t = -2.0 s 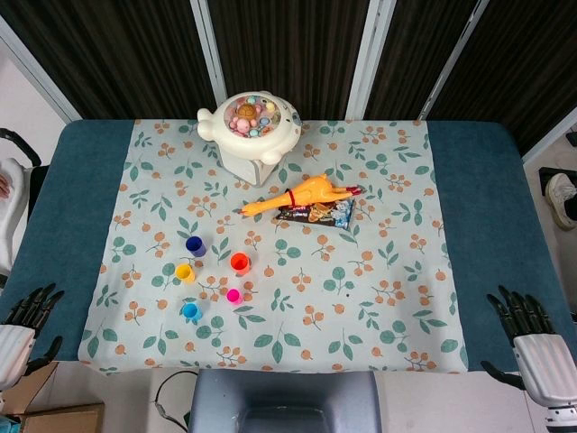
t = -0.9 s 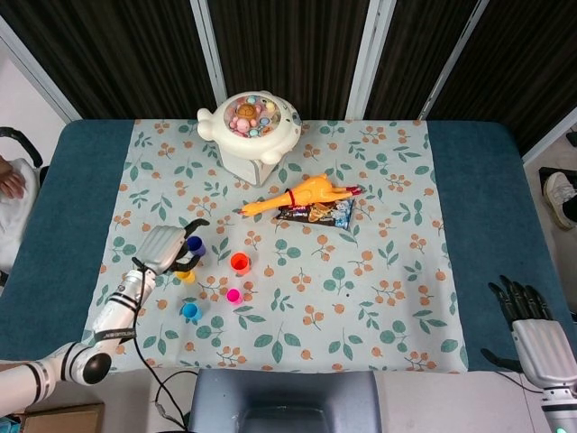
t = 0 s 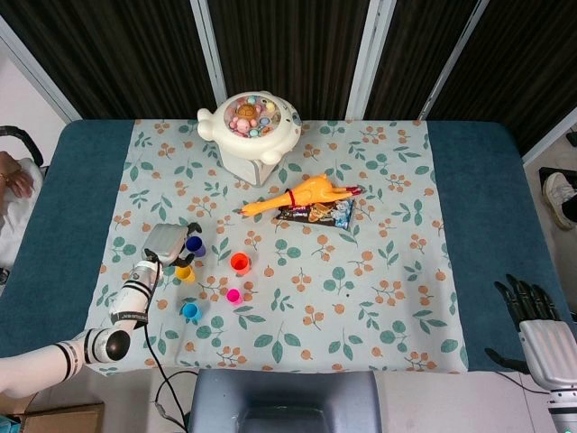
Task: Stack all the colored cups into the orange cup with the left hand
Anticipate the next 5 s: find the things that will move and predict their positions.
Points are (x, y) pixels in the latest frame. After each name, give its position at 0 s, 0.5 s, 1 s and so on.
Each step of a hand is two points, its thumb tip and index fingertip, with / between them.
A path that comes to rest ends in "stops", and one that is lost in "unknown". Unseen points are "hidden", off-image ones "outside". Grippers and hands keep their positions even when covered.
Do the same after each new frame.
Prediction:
dark blue cup: (196, 246) (196, 246) (205, 247) (218, 250) (227, 255) (232, 259) (240, 259) stops
yellow cup: (185, 273) (185, 273) (185, 273) (185, 273) hidden hidden hidden (185, 273) (184, 275) (185, 275) (197, 263)
left robot hand: (193, 254)/(200, 231) (191, 253)/(197, 235) (200, 253)/(205, 235) (212, 257)/(219, 239) (223, 263)/(228, 245) (226, 268)/(234, 246) (221, 271)/(236, 229) (190, 279)/(205, 241) (175, 285)/(186, 260) (179, 283)/(186, 266) (191, 271)/(197, 254)

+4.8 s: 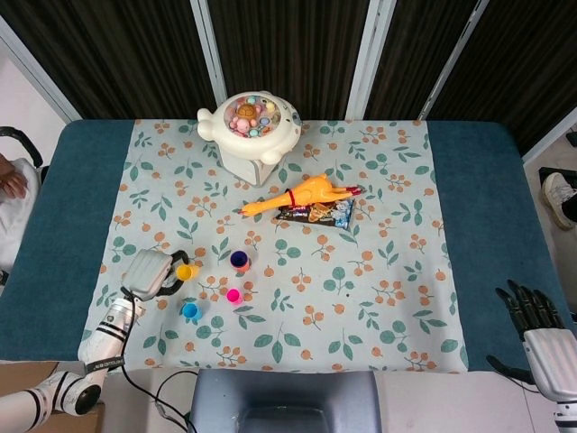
yellow cup: (188, 272) (212, 250) (239, 252) (239, 258) stops
light blue cup: (191, 312) (191, 312) (191, 312) (191, 312) (191, 312) (191, 312) (191, 312) (191, 312) (193, 313) (193, 306) (212, 263)
left robot hand: (181, 280)/(188, 262) (206, 259)/(211, 241) (233, 261)/(238, 243) (234, 265)/(238, 249) (230, 267)/(240, 228) (199, 299)/(214, 253) (188, 326)/(203, 281) (189, 324)/(200, 297) (193, 322)/(199, 303) (194, 314)/(199, 298) (213, 271)/(217, 255)

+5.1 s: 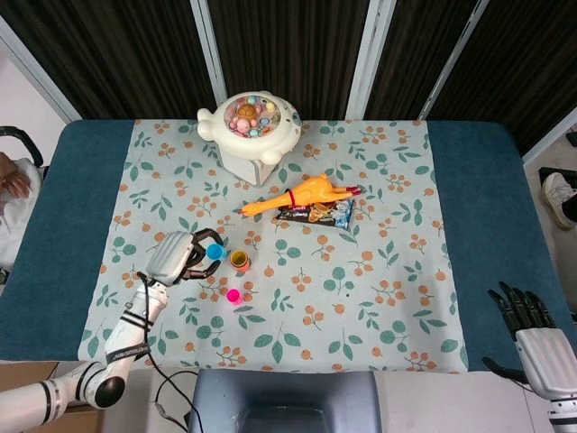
light blue cup: (216, 253) (234, 247) (238, 252) (239, 255) stops
pink cup: (234, 297) (234, 297) (234, 297) (234, 297) (234, 297) (234, 297) (234, 297) (233, 300) (231, 290) (228, 259) (236, 252)
left robot hand: (218, 261)/(222, 244) (236, 257)/(240, 240) (240, 260)/(243, 243) (240, 262)/(244, 242) (235, 264)/(242, 226) (228, 303)/(239, 258) (228, 316)/(241, 281) (227, 310)/(236, 292) (226, 298)/(233, 282) (224, 268)/(230, 251) (232, 260)/(238, 243)

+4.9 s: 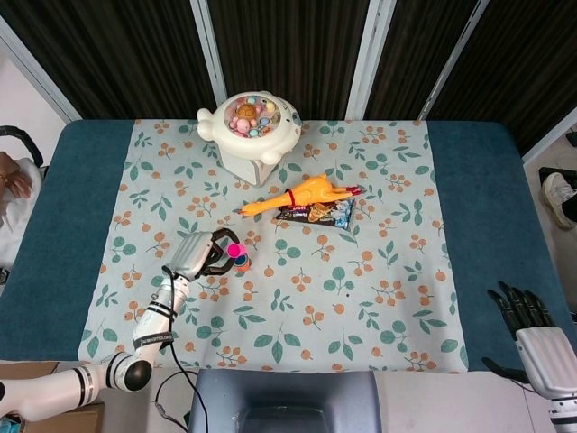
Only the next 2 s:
left robot hand: (232, 259)/(238, 243) (233, 262)/(239, 247) (234, 264)/(238, 239) (215, 274)/(222, 232) (188, 290)/(201, 246)

